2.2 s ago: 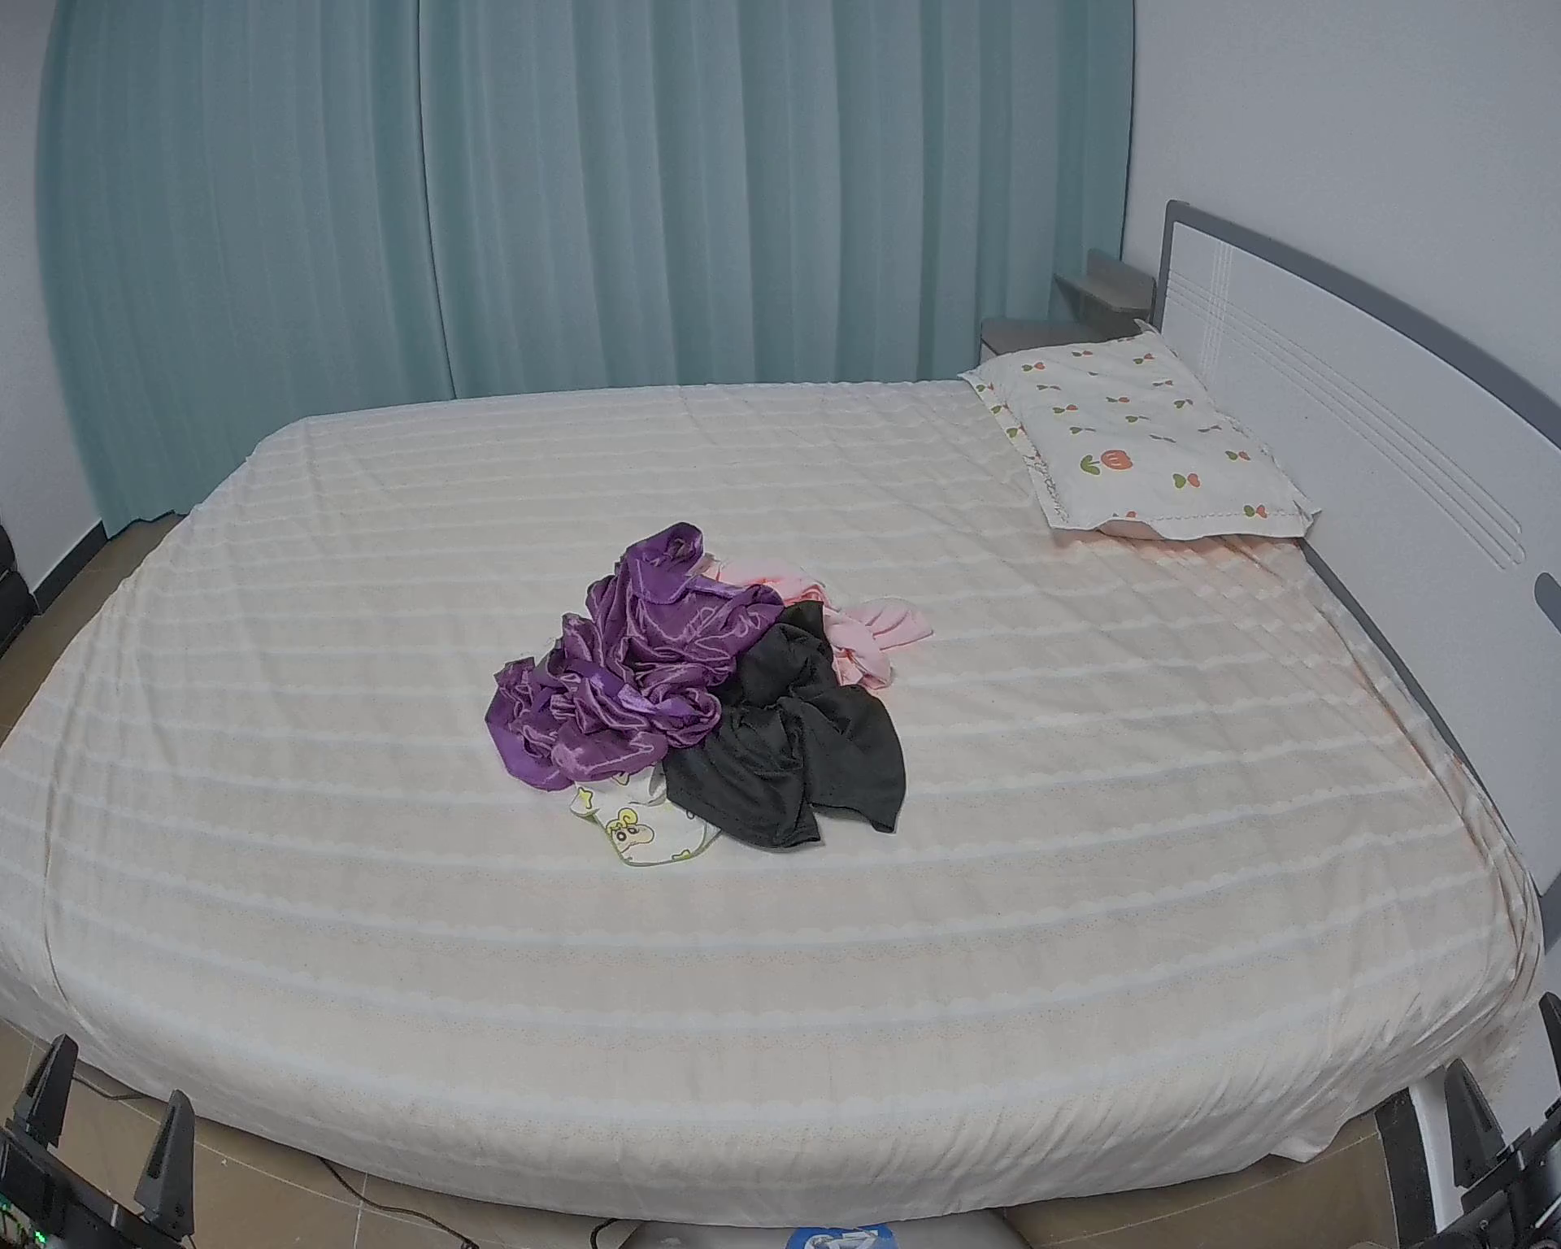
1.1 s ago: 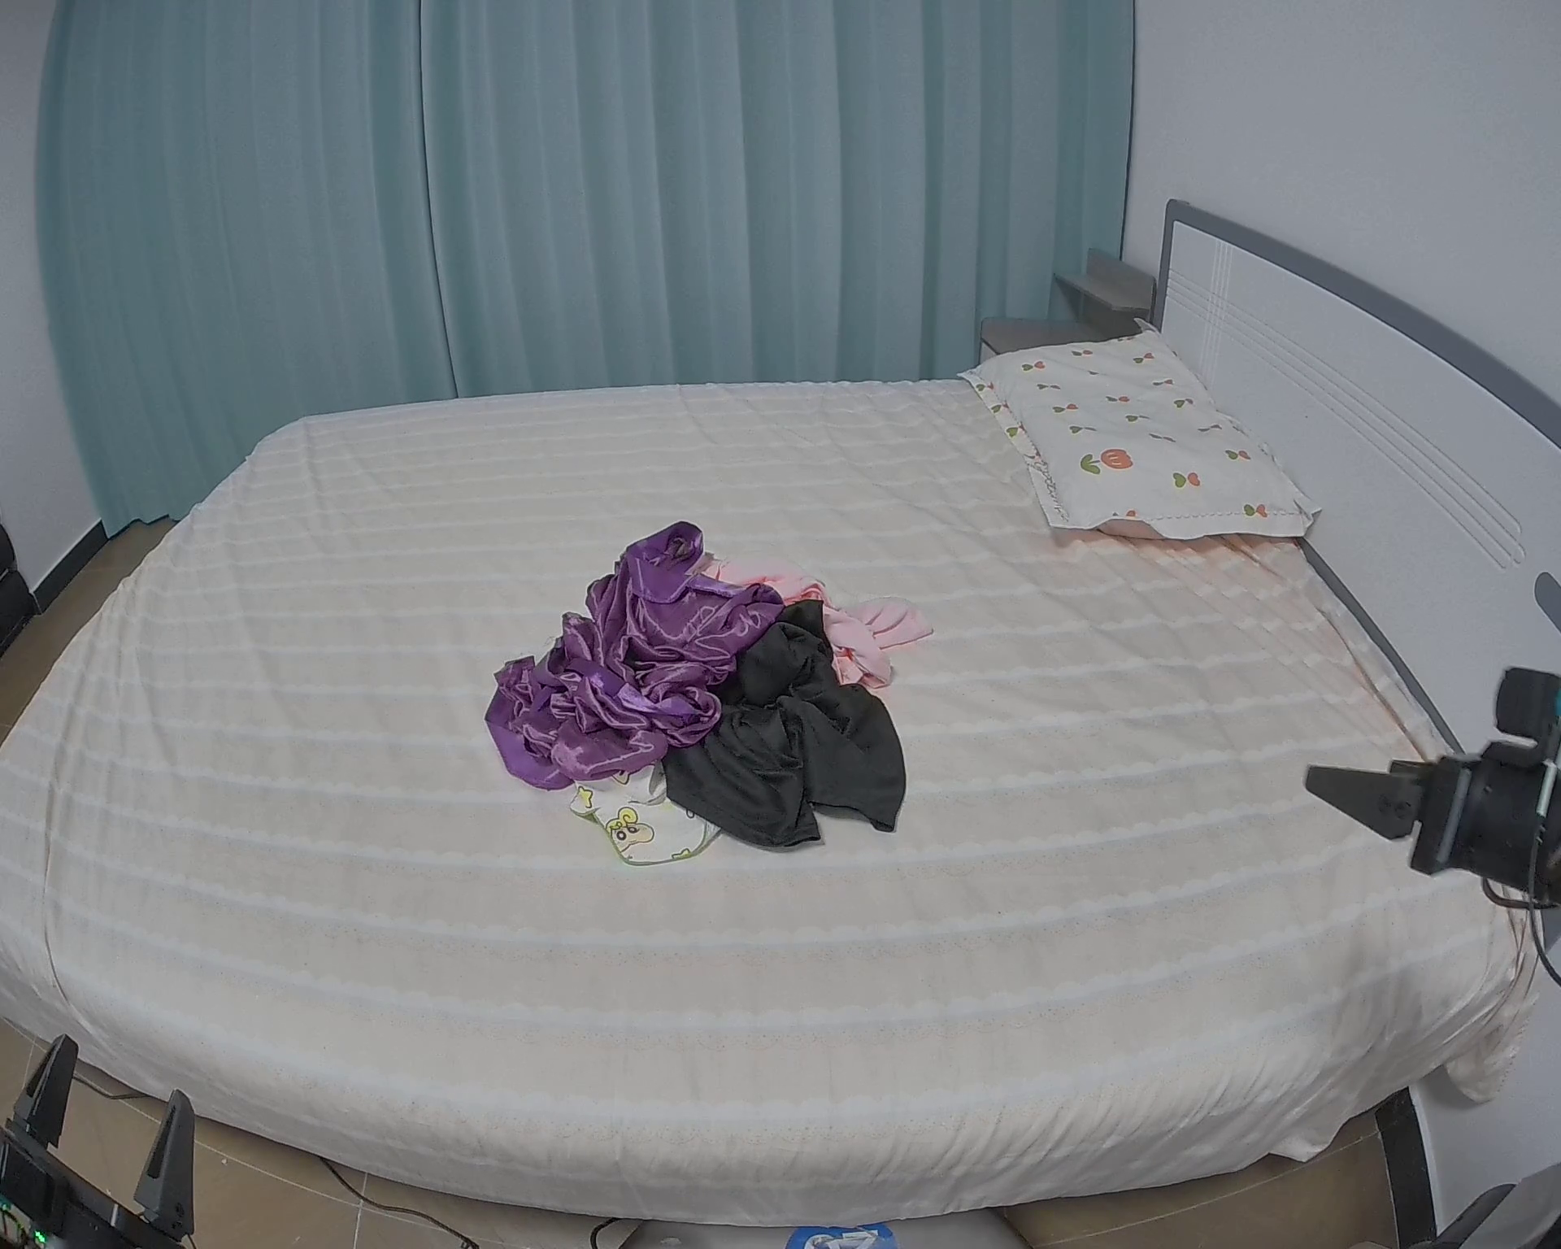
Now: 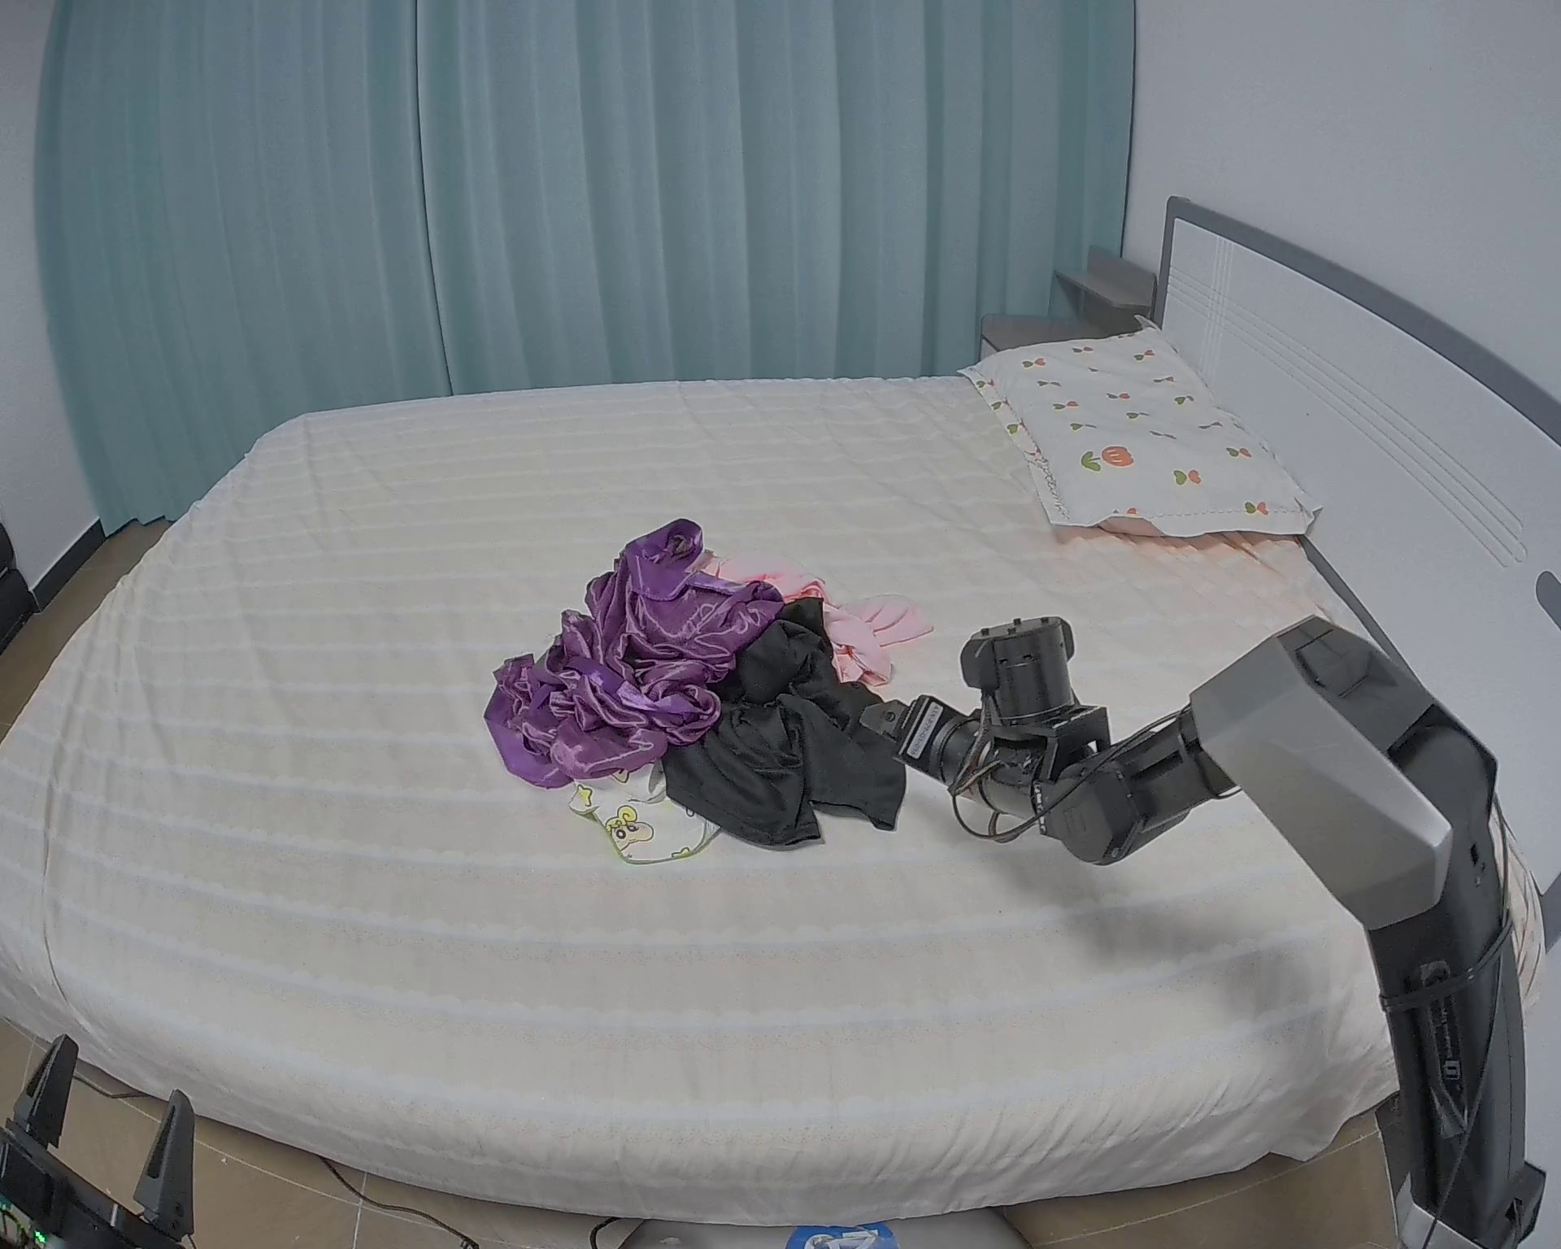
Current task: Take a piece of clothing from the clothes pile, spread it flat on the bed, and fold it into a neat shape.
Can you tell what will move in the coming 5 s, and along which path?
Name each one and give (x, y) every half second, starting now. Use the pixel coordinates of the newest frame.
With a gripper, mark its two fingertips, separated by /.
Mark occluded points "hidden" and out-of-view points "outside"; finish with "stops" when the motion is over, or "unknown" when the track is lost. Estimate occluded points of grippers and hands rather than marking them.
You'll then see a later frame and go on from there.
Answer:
black T-shirt: (785, 742) (785, 742) (784, 742) (790, 748) (823, 786) (868, 842) (879, 852) stops
robot's left gripper: (72, 1040)/(180, 1095) (72, 1040)/(180, 1095) (72, 1040)/(180, 1095) (71, 1040)/(181, 1096) (72, 1037)/(185, 1099) (46, 910)/(161, 1000) (270, 886)/(390, 948) (511, 893)/(636, 918) (676, 873)/(788, 874) (715, 855)/(797, 848) (731, 873)/(737, 872)
robot's right gripper: (869, 713)/(954, 762) (838, 741)/(918, 785) (862, 773)/(875, 780) (890, 834)/(895, 837) (955, 904)/(960, 907) (1058, 958)/(1061, 961) (1077, 941)/(1080, 944) (1085, 931)/(1087, 934) stops

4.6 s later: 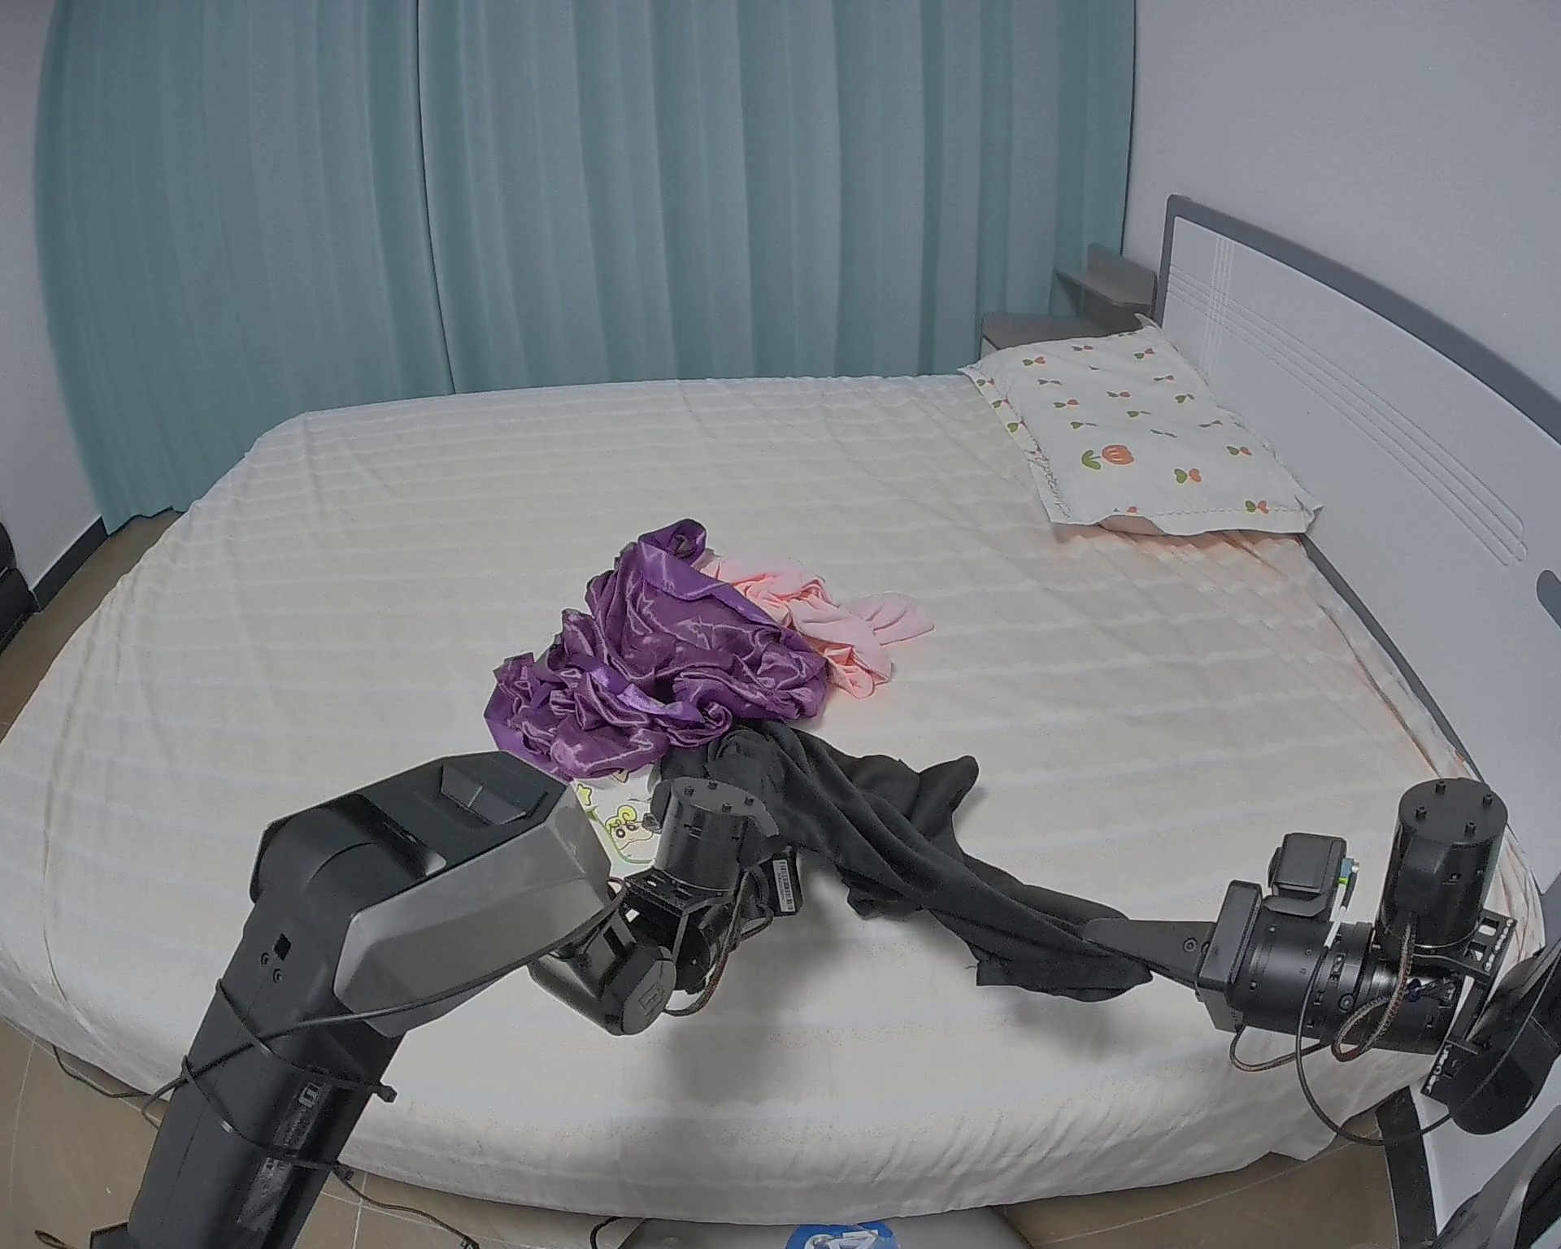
black T-shirt: (881, 849) (882, 839) (898, 834) (875, 880) (852, 904) (851, 893) (863, 887) (866, 895) (861, 898) (866, 889) (869, 884)
robot's left gripper: (735, 854)/(777, 850) (722, 865)/(728, 864) (674, 722)/(682, 719) (657, 840)/(664, 835) (666, 892)/(672, 888) (656, 897)/(663, 893) (639, 883)/(646, 878) (626, 887)/(632, 882) (597, 869)/(603, 864) (545, 823)/(551, 817) (505, 769)/(510, 763)
robot's right gripper: (1094, 925)/(1096, 928) (1092, 904)/(1093, 908) (1142, 678)/(1141, 681) (1060, 789)/(1060, 792) (1043, 837)/(1045, 840) (1044, 829)/(1046, 832) (1034, 805)/(1036, 807) (1011, 762)/(1015, 764) (990, 719)/(995, 721) (965, 649)/(970, 652) (972, 617)/(976, 619)

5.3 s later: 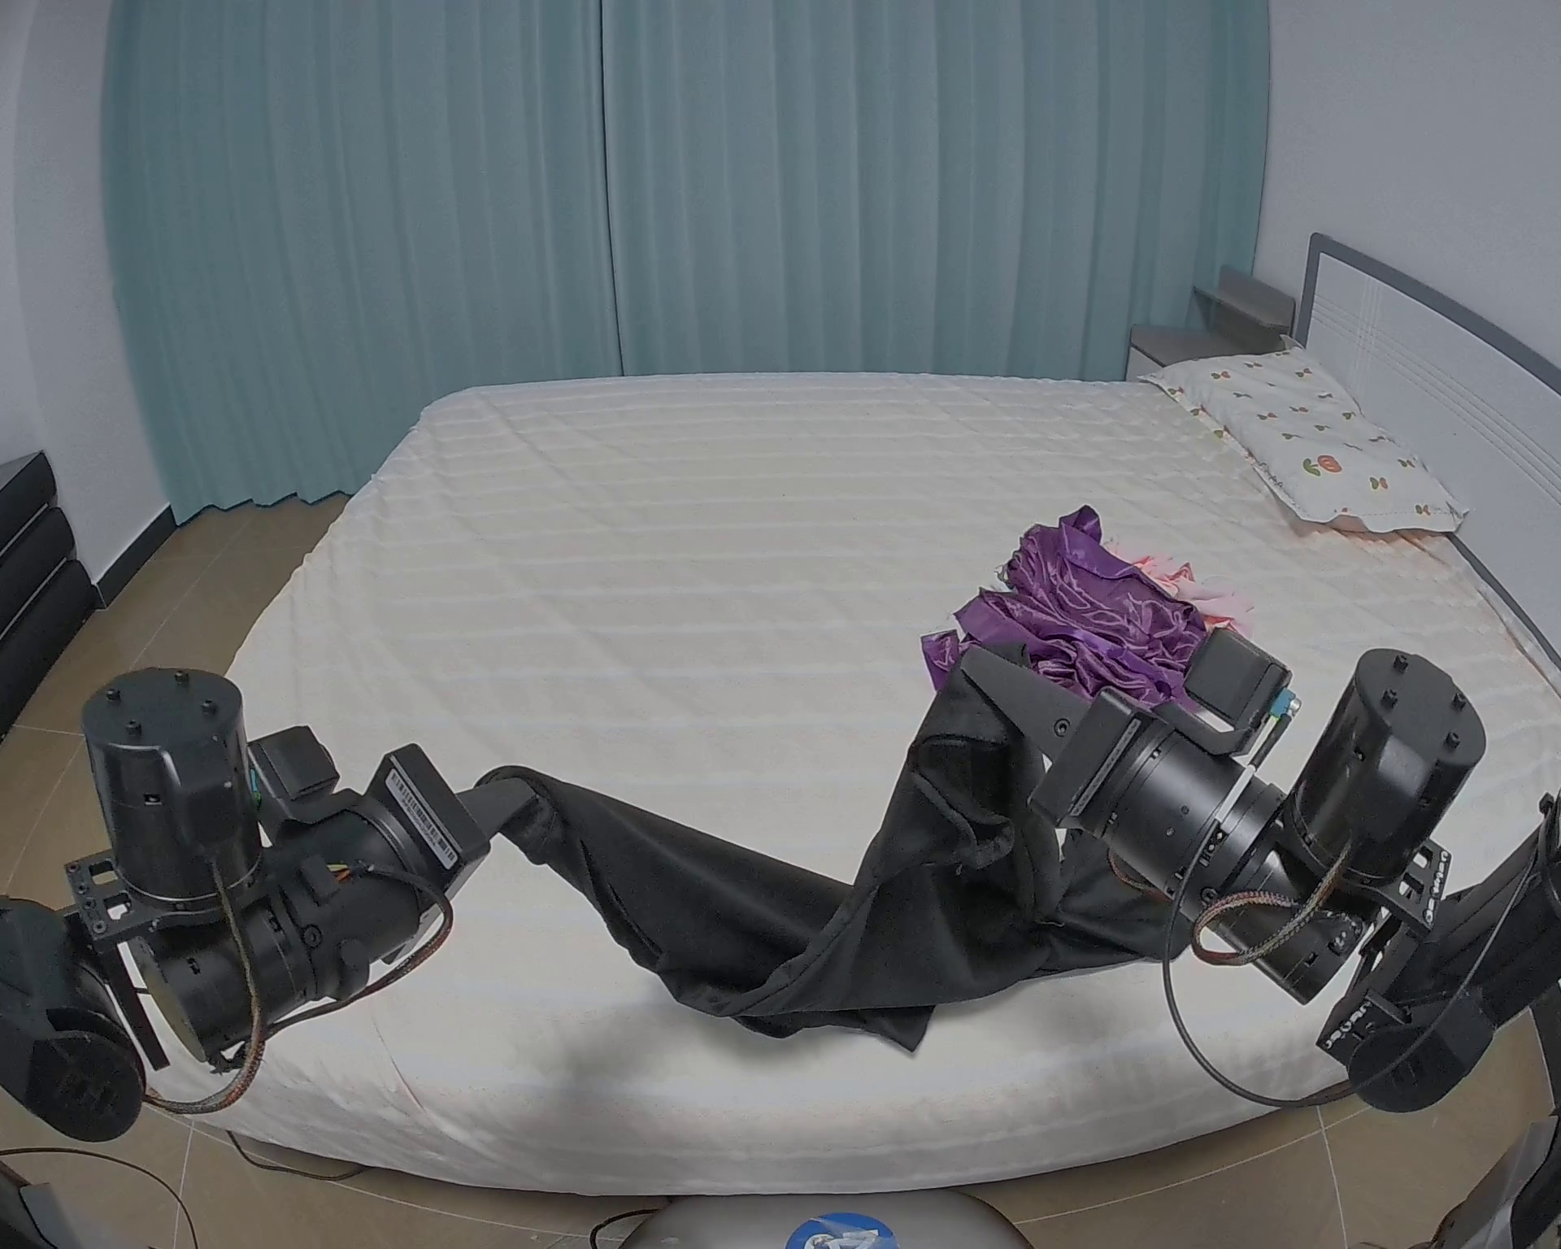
black T-shirt: (863, 888) (856, 927) (842, 915) (927, 785) (878, 776) (842, 825) (839, 907) (829, 951) (825, 959) (821, 967) (817, 973)
robot's left gripper: (526, 804)/(531, 798) (560, 892)/(567, 887) (511, 791)/(517, 784) (447, 624)/(452, 614) (481, 560)/(486, 551) (552, 584)/(557, 576) (573, 621)/(578, 615) (552, 684)/(606, 597) (518, 746)/(577, 659) (507, 818)/(574, 730) (498, 871)/(565, 783)
robot's right gripper: (991, 655)/(996, 657) (1042, 763)/(1047, 764) (1202, 689)/(1204, 692) (1388, 181)/(1388, 190) (1139, 224)/(1143, 231) (1042, 353)/(1046, 357) (989, 432)/(994, 435) (933, 500)/(999, 540) (945, 614)/(1025, 652) (1002, 697)/(1089, 715) (1050, 578)/(1108, 646)

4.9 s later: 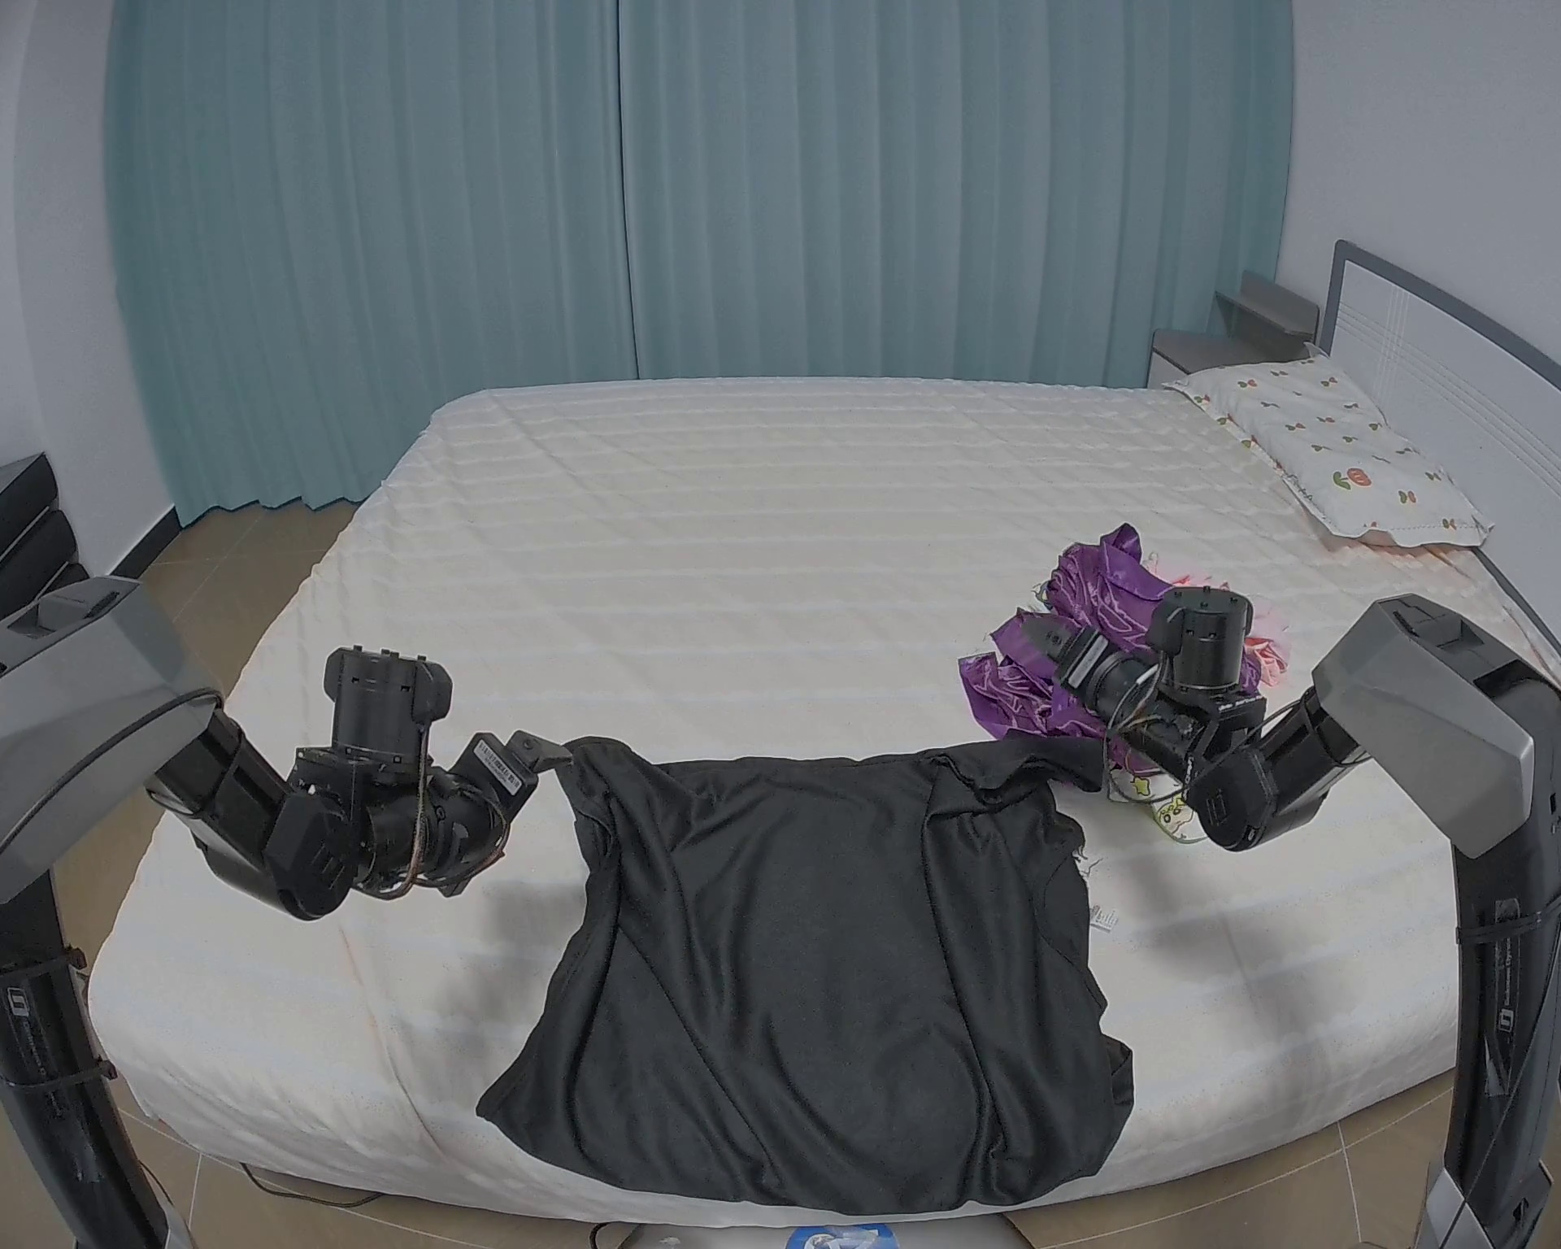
black T-shirt: (817, 973) (817, 973) (817, 973) (817, 973) (817, 973) (790, 966) (771, 961) (771, 956) (771, 951) (771, 939) (771, 937)
robot's left gripper: (500, 858)/(566, 769) (491, 927)/(560, 843) (539, 960)/(620, 889) (543, 978)/(634, 924) (550, 962)/(555, 959) (414, 937)/(419, 933) (382, 938)/(386, 934) (386, 940)/(390, 936) (387, 941)/(391, 937) (393, 936)/(397, 932) (399, 936)/(403, 932)
robot's right gripper: (1043, 597)/(1106, 659) (1054, 691)/(1124, 746) (1074, 794)/(1142, 843) (1067, 821)/(1135, 869) (1069, 827)/(1137, 875) (1071, 838)/(1135, 886) (1048, 827)/(1113, 877) (1014, 823)/(1080, 862) (1037, 752)/(1041, 754) (1001, 638)/(1027, 650) (1019, 724)/(1090, 755)

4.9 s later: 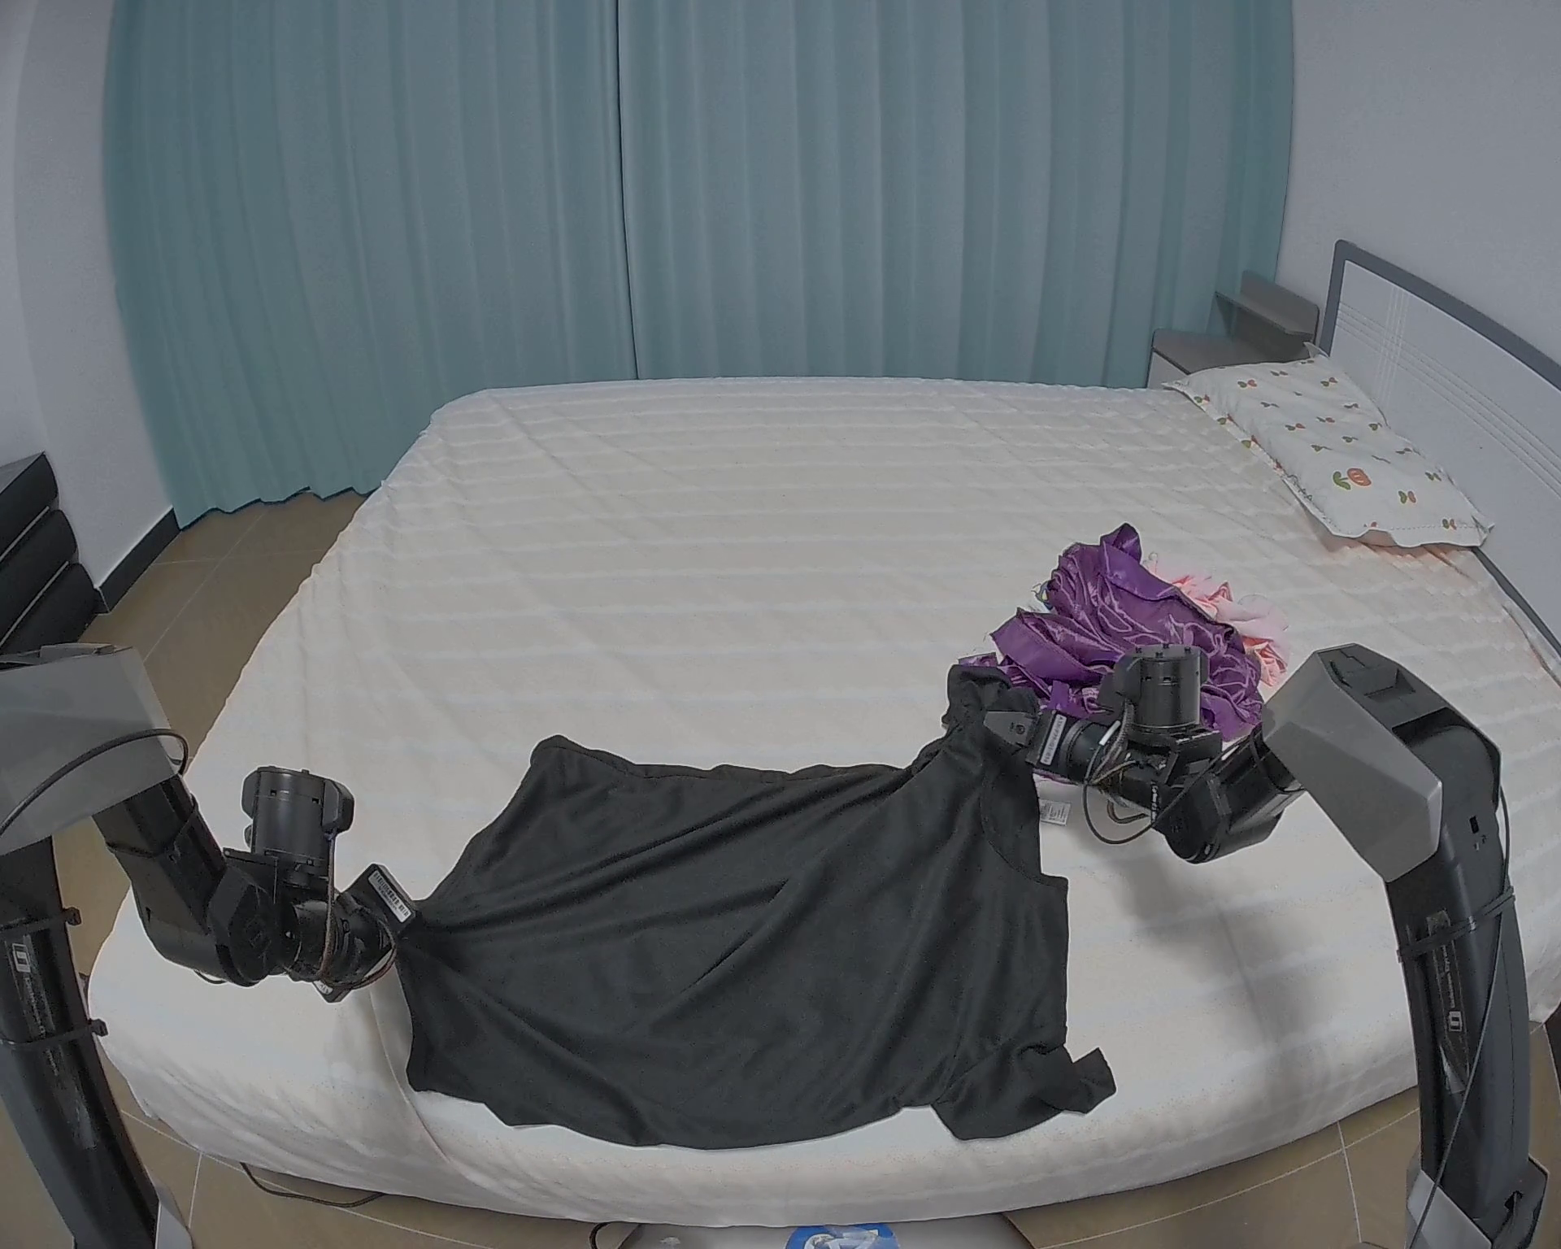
black T-shirt: (771, 937) (771, 937) (771, 937) (776, 905) (776, 905) (776, 905) (776, 905) (792, 913) (808, 923) stops
robot's left gripper: (398, 936)/(403, 932) (399, 938)/(403, 934) (398, 936)/(402, 931) (398, 934)/(403, 930) (400, 931)/(404, 927) (401, 933)/(405, 928) (401, 934)/(405, 930) (403, 943)/(407, 938) (414, 960)/(419, 956) (395, 972)/(469, 912) (414, 1050)/(501, 1022)
robot's right gripper: (1006, 714)/(1079, 742) (1023, 830)/(1094, 859) (1013, 874)/(1035, 881) (1044, 761)/(1051, 765) (1033, 770)/(1097, 806) (1061, 900)/(1126, 929) (1048, 975)/(1069, 978) (1123, 1010)/(1127, 1010) (1174, 1064)/(1178, 1064) stops

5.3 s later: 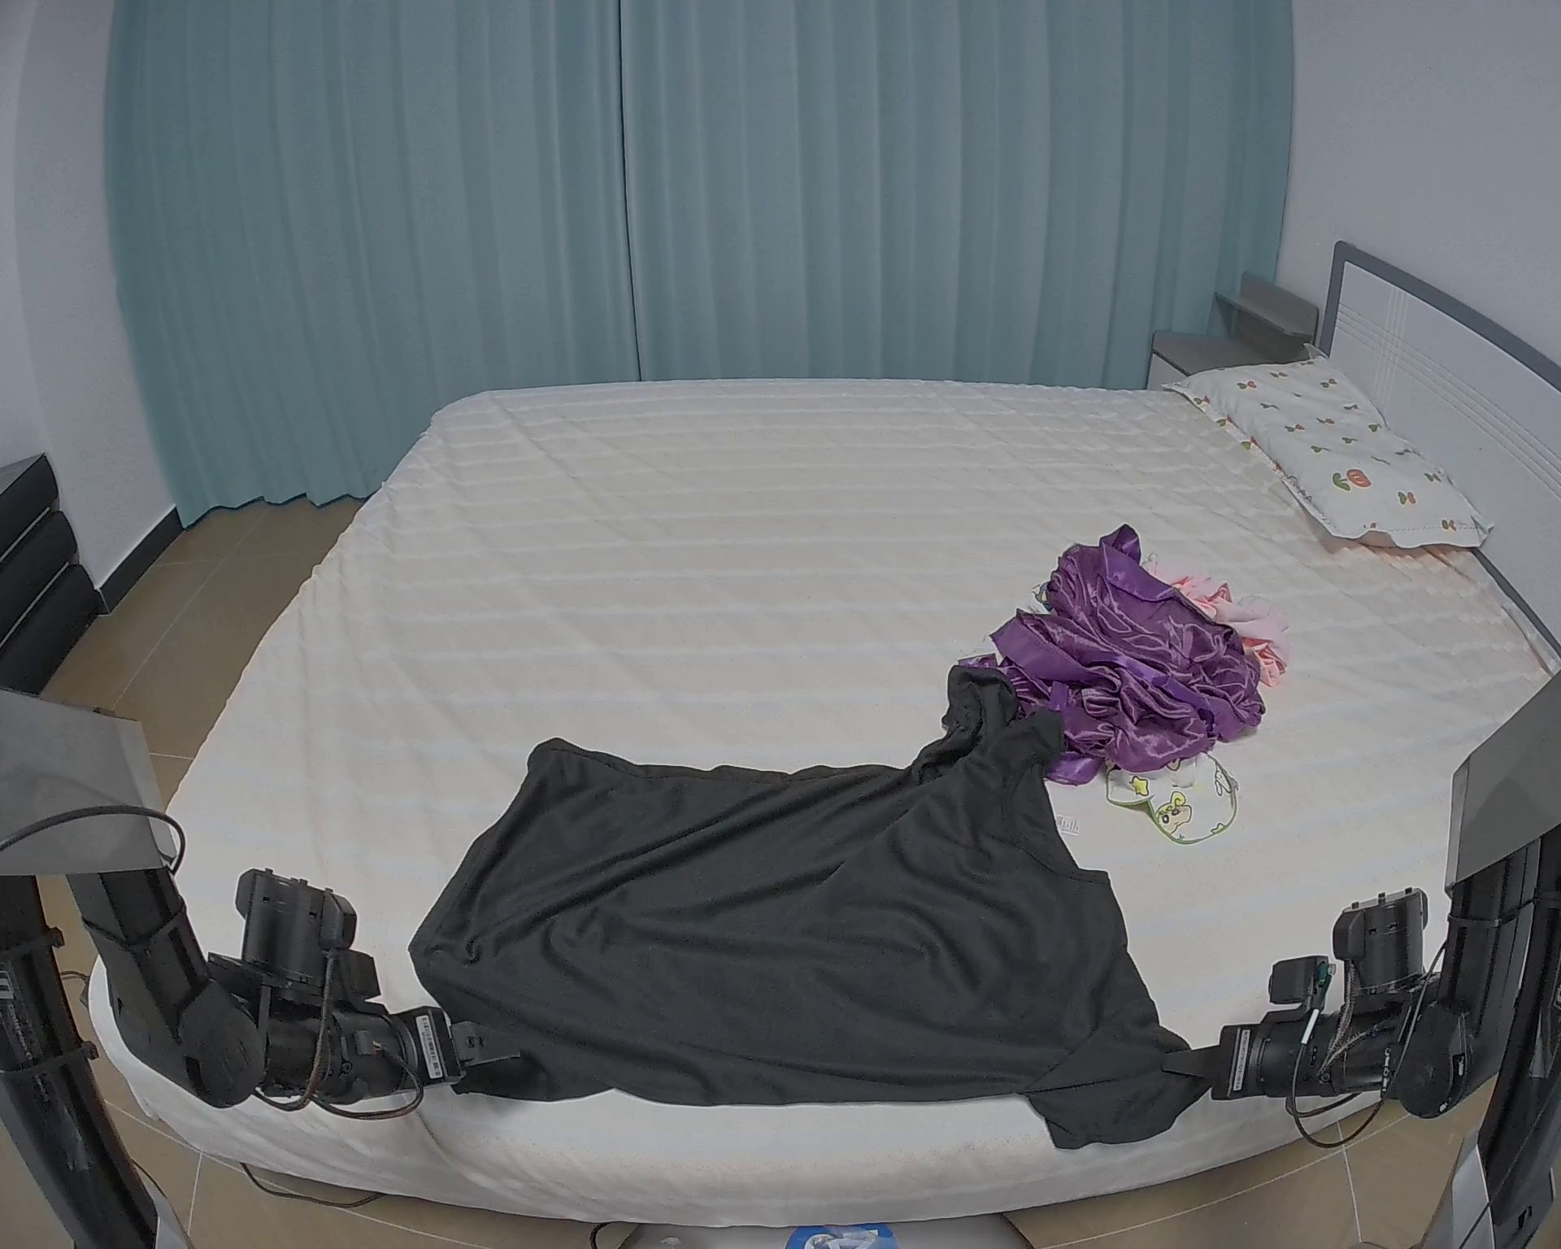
black T-shirt: (812, 927) (812, 927) (810, 939) (809, 959) (806, 976) (800, 976) (808, 975) (846, 971) (863, 995) (870, 1012) (868, 1012)
robot's left gripper: (424, 1071)/(520, 1051) (453, 1068)/(523, 1061) (460, 1097)/(466, 1096) (412, 1138)/(418, 1139) (410, 1149)/(450, 1154) (370, 1106)/(482, 1108) (381, 1043)/(484, 1018) (380, 1041)/(482, 1015) (410, 1035)/(510, 997) (445, 966)/(537, 908) (498, 811)/(585, 744)
robot's right gripper: (1171, 1055)/(1174, 1055) (1170, 1055)/(1173, 1055) (1172, 1077)/(1176, 1076) (1180, 1122)/(1184, 1121) (1177, 1137)/(1204, 1128) (1156, 1023)/(1227, 1025) (1109, 944)/(1172, 971) (1100, 948)/(1163, 976) (1093, 953)/(1156, 981) stops

